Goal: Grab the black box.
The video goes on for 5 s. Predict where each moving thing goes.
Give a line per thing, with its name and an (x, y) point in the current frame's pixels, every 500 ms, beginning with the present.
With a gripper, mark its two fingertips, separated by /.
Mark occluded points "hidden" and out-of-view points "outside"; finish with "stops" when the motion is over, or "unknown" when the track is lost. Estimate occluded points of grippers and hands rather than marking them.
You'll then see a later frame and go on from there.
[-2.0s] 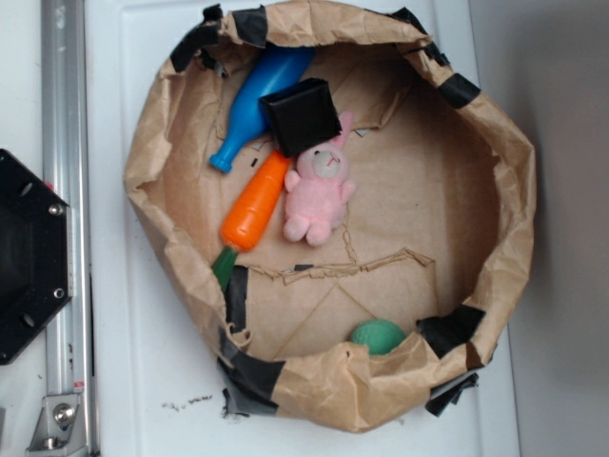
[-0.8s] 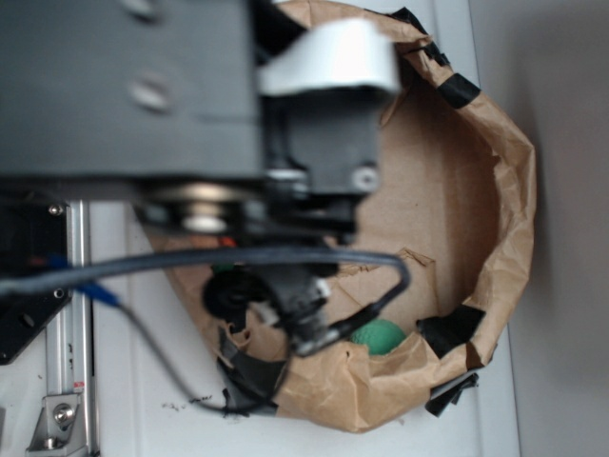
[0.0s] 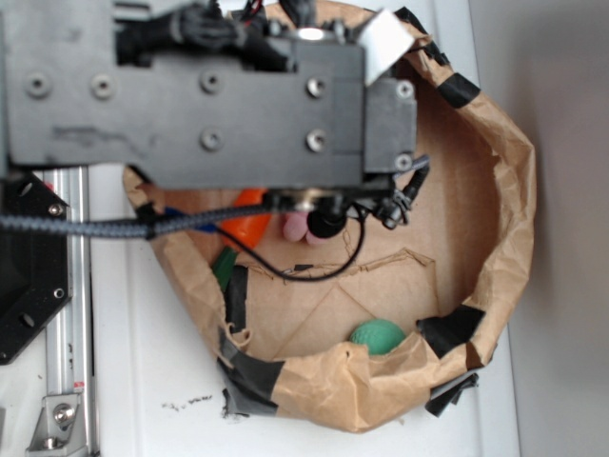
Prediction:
black box: hidden hidden hidden hidden hidden (295, 120) (294, 120) (295, 120) (301, 122) (308, 120) (319, 119)
pink plush bunny: (319, 186) (319, 186) (319, 186) (319, 186) (319, 186) (314, 184) (315, 185) (316, 184) (319, 182) (329, 179) (354, 183)
black robot gripper: (366, 195)/(262, 52) (368, 196)/(263, 52) (376, 202)/(268, 52) (347, 210)/(283, 60) (333, 208)/(300, 76) (324, 193)/(292, 72) (317, 179)/(278, 62) (315, 171)/(281, 61) (318, 171)/(297, 71) (331, 170)/(307, 74) (368, 171)/(322, 71)

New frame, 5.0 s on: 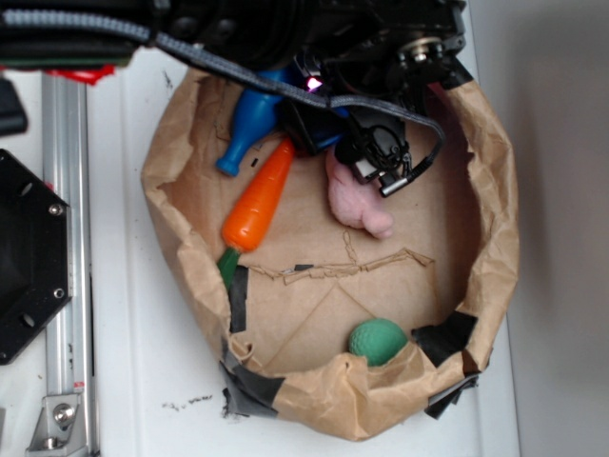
black box: (319, 119) (312, 125) (293, 137) (290, 139) (289, 139) (290, 142) (291, 143) hidden hidden hidden hidden
pink plush bunny: (354, 183) (353, 182) (340, 192) (341, 194) (341, 194) (341, 197) (341, 198) (352, 201) (382, 210) (390, 208) (387, 203)
blue toy bottle: (259, 107) (256, 107) (240, 103) (246, 104) (247, 104) (248, 104) (251, 103) (259, 94) (262, 89) (271, 99) (273, 102)
orange toy carrot: (253, 212) (253, 212) (244, 220) stops
green dimpled ball: (378, 348) (378, 348) (378, 348) (378, 348) (378, 348) (378, 348) (378, 348) (377, 346) (367, 330) (346, 302) (337, 309)
black robot gripper: (368, 171)/(322, 71) (352, 160)/(303, 71) (325, 166)/(276, 84) (318, 177)/(262, 85) (317, 195)/(266, 86) (314, 203)/(267, 91) (316, 205)/(269, 95) (309, 224)/(287, 110) (330, 234)/(321, 117) (334, 236)/(323, 111) (315, 215)/(301, 95)

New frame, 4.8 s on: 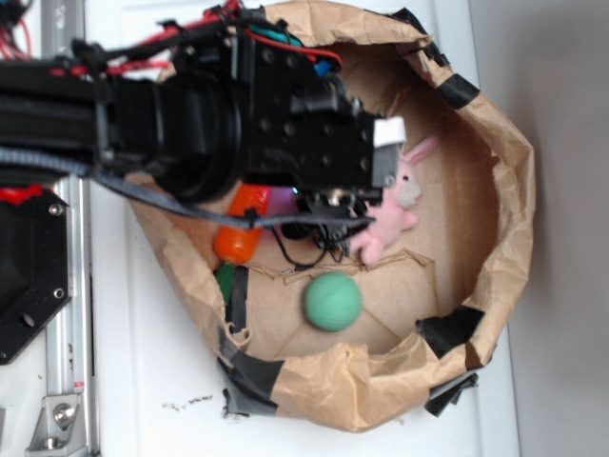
blue toy bottle: (273, 101) (273, 104) (276, 105) (276, 105) (271, 103) (263, 101) (259, 101) (258, 102) stops
green dimpled ball: (332, 301) (346, 321) (346, 334) (345, 320) (343, 315) stops
black robot gripper: (331, 228)/(319, 105) (291, 195)/(275, 81) (282, 181)/(262, 81) (296, 200)/(288, 84) (310, 212)/(316, 86) (318, 202)/(338, 86) (320, 190)/(348, 86) (329, 195)/(345, 84) (344, 201)/(337, 80) (359, 208)/(330, 77) (354, 230)/(331, 79)

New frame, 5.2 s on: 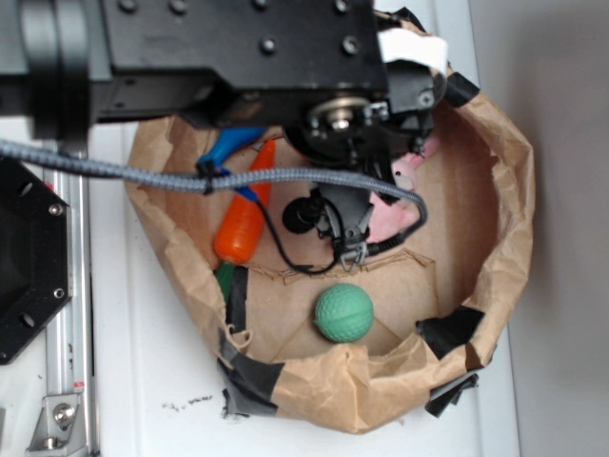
black box: hidden (348, 145) (349, 145) (348, 146) (343, 150) (341, 152) (341, 152) (341, 152) (343, 152) (350, 160) (343, 157)
pink plush bunny: (381, 198) (380, 198) (380, 198) (379, 199) (382, 200) (383, 200) (383, 200) (384, 200) (384, 202) (387, 209) (386, 208)
black robot gripper: (350, 240)/(333, 81) (328, 206)/(342, 80) (316, 189)/(341, 74) (300, 177)/(331, 67) (313, 179)/(343, 70) (321, 180)/(352, 75) (325, 188)/(346, 79) (334, 195)/(333, 84) (357, 196)/(309, 97) (362, 208)/(319, 117) (357, 206)/(316, 117)

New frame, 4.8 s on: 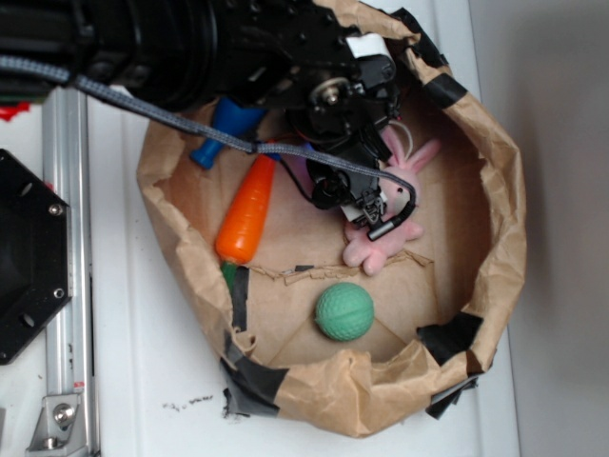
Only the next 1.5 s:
black box: (350, 160) (332, 153) (322, 149) hidden
black robot gripper: (363, 208)/(321, 119) (348, 204)/(309, 113) (331, 214)/(301, 117) (309, 243)/(300, 134)

